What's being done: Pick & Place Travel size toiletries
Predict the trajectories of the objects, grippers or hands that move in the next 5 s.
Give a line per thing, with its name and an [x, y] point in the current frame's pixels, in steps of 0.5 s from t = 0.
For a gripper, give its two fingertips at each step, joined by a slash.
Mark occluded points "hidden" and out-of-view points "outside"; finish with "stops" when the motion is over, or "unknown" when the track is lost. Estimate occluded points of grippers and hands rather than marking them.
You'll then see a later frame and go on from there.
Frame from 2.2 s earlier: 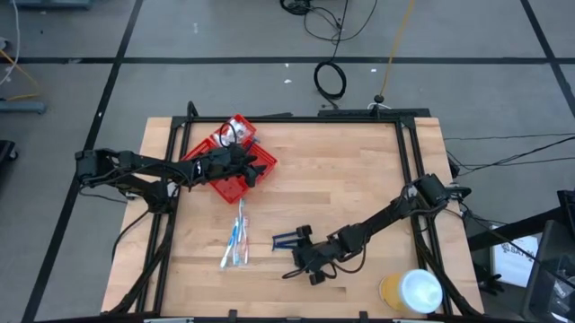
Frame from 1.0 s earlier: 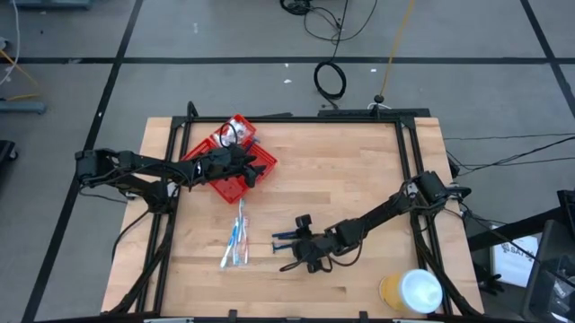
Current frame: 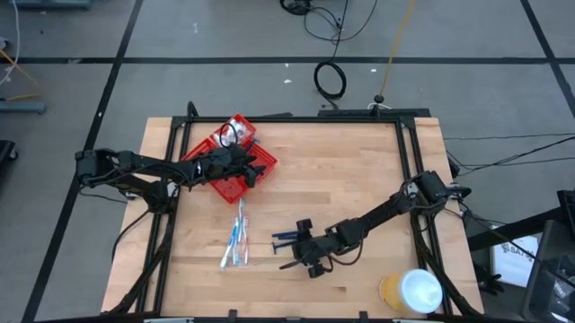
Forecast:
blue disposable razor: [289, 244] [289, 246] [289, 248] [288, 238] [284, 209] [302, 186] [306, 186] [306, 187] [283, 177] [254, 166] [252, 167]
robot's left gripper: [258, 158]/[266, 167] [258, 158]/[266, 167] [258, 158]/[266, 167] [258, 158]/[266, 167] [258, 160]/[266, 169] [278, 172]/[279, 189] [301, 179]/[301, 198] [306, 175]/[306, 191] [306, 179]/[306, 180] [266, 150]/[267, 151] [251, 153]/[254, 155]
robot's right gripper: [296, 254]/[293, 244] [295, 251]/[293, 241] [301, 249]/[299, 241] [301, 246]/[301, 245] [290, 222]/[290, 221] [308, 183]/[308, 182] [307, 189]/[307, 188] [306, 189]/[306, 188] [306, 190]/[306, 186] [305, 192]/[307, 182] [305, 189]/[307, 179]

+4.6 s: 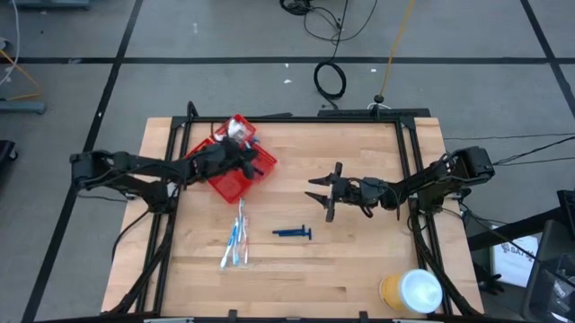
blue disposable razor: [295, 234] [295, 234] [295, 234] [295, 234] [293, 229] [291, 228] [291, 229] [291, 216] [291, 201] [290, 185] [290, 188]
blue disposable razor: [289, 231] [289, 231] [289, 231] [289, 231] [296, 219] [295, 200] stops
robot's left gripper: [259, 151]/[260, 151] [250, 153]/[255, 156] [251, 151]/[260, 158] [253, 151]/[262, 158] [254, 153]/[262, 160] [254, 153]/[262, 160] [254, 152]/[262, 160] [255, 153]/[263, 162] [266, 169]/[268, 186] [276, 171]/[277, 192] [293, 174]/[294, 194]
robot's right gripper: [305, 191]/[307, 181] [305, 189]/[307, 180] [305, 189]/[307, 180] [299, 231]/[299, 220] [300, 245]/[298, 236] [296, 235]/[295, 226] [297, 234]/[296, 226] [295, 226]/[295, 224] [288, 187]/[288, 186] [293, 187]/[293, 186] [293, 191]/[293, 189]

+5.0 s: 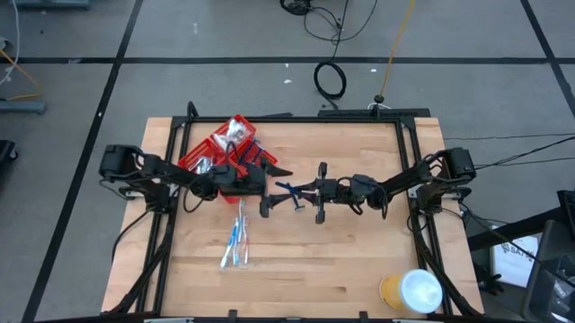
blue disposable razor: [290, 188] [289, 188] [270, 171] [255, 157] hidden hidden hidden hidden hidden hidden hidden
robot's left gripper: [293, 174]/[294, 194] [294, 182]/[294, 186] [283, 162]/[283, 163] [256, 151]/[257, 153] [251, 149]/[257, 154] [245, 143]/[260, 154] stops
robot's right gripper: [293, 191]/[293, 189] [293, 192]/[293, 189] [292, 195]/[293, 184] [292, 195]/[293, 184] [292, 195]/[293, 184] [292, 211]/[291, 200] [294, 204]/[297, 194] [292, 209]/[294, 200] [299, 209]/[301, 201] [299, 211]/[301, 204] [310, 216]/[311, 209]

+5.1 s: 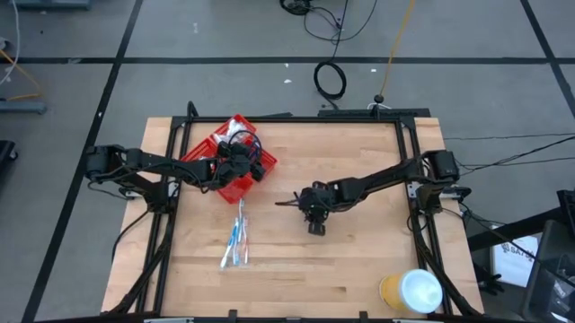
blue disposable razor: [300, 204] [308, 205] [307, 206] [308, 206] hidden hidden hidden [298, 173] [294, 177] [291, 180] [269, 165]
robot's left gripper: [247, 145]/[262, 155] [247, 145]/[262, 155] [247, 145]/[262, 155] [247, 145]/[262, 155] [247, 145]/[262, 155] [249, 147]/[263, 157] [258, 149]/[271, 162] [286, 161]/[292, 178] [288, 163]/[294, 180] [291, 171]/[292, 177] [280, 163]/[281, 164]
robot's right gripper: [313, 217]/[314, 211] [313, 218]/[313, 212] [309, 212]/[311, 205] [311, 218]/[313, 210] [314, 217]/[314, 214] [297, 193]/[297, 192] [299, 167]/[299, 166] [298, 175]/[299, 174] [291, 182]/[292, 181] stops

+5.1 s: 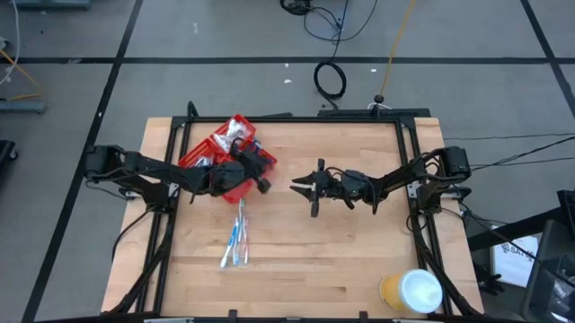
wrapped blue and white toothbrush: [230, 243] [230, 243] [230, 243] [230, 243] [230, 243] [230, 243] [230, 243] [228, 237] [219, 200] [216, 174] [222, 170]
robot's left gripper: [271, 157]/[271, 158] [259, 156]/[261, 158] [247, 150]/[258, 157] [254, 171]/[265, 181] [230, 229]/[240, 241] [219, 245]/[230, 256] [216, 248]/[224, 256] [222, 249]/[222, 250] [225, 197]/[226, 197] [224, 179]/[225, 179] [224, 172]/[227, 173]

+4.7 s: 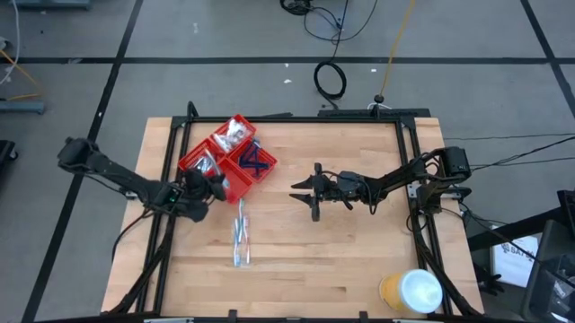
wrapped blue and white toothbrush: [217, 170] [225, 169] [229, 170] [230, 172] [227, 173] [225, 171] [230, 171] [228, 168] [226, 165] stops

